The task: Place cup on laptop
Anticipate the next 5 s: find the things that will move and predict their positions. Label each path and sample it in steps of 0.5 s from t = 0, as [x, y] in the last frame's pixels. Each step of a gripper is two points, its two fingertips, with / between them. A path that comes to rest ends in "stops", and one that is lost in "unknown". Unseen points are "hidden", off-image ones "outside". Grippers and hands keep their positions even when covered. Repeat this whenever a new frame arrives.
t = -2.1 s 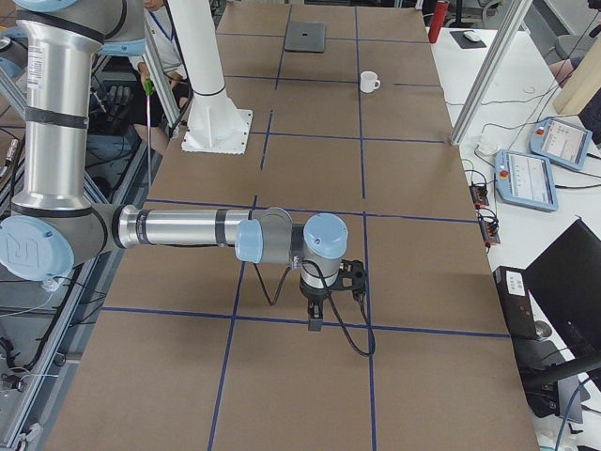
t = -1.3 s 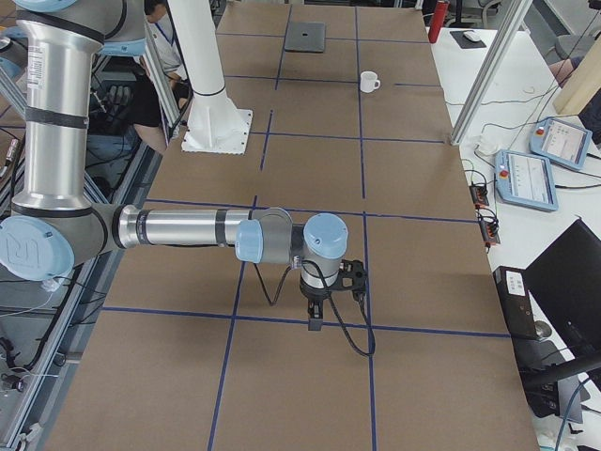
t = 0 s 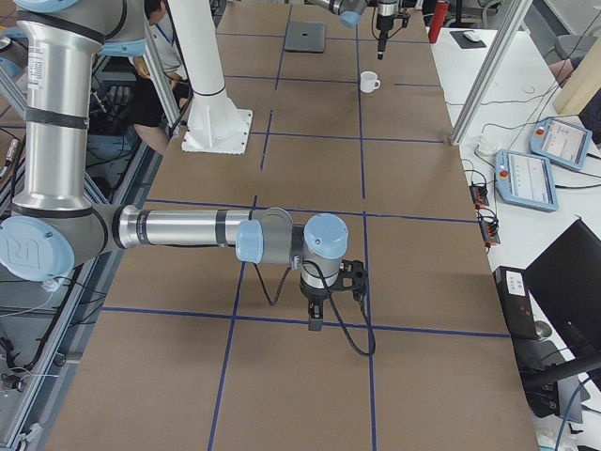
white mug: [369, 82] [369, 82] [369, 81] [368, 81] [363, 71] [352, 43] [341, 17] [328, 11] [320, 10] [314, 12] [311, 18]
robot's left gripper: [380, 54]/[378, 61] [385, 75]/[382, 84] [380, 83]/[376, 92] [377, 88]/[375, 92] [376, 83]/[375, 85] [367, 54]/[367, 55] [349, 26]/[349, 27] [334, 19]/[334, 20] [327, 19]/[326, 20] [322, 20]/[322, 21] [319, 24]/[319, 26]

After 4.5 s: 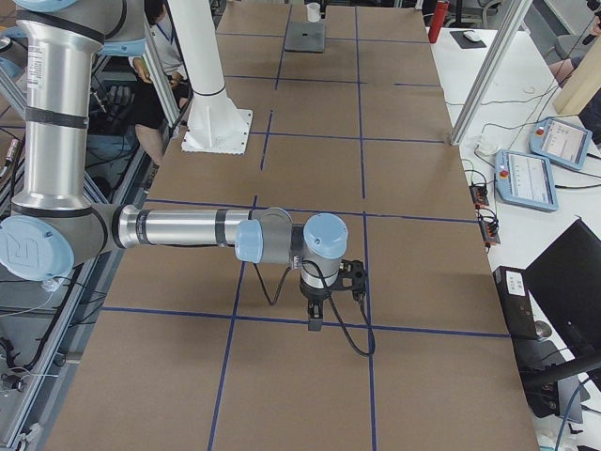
white mug: [314, 12] [311, 19] [308, 25] stops
robot's left gripper: [322, 20]/[322, 22] [319, 25]/[319, 26] [315, 33]/[315, 34] [315, 31]/[314, 37] [323, 21]/[321, 28] outside/[324, 6] outside/[324, 0] outside stops

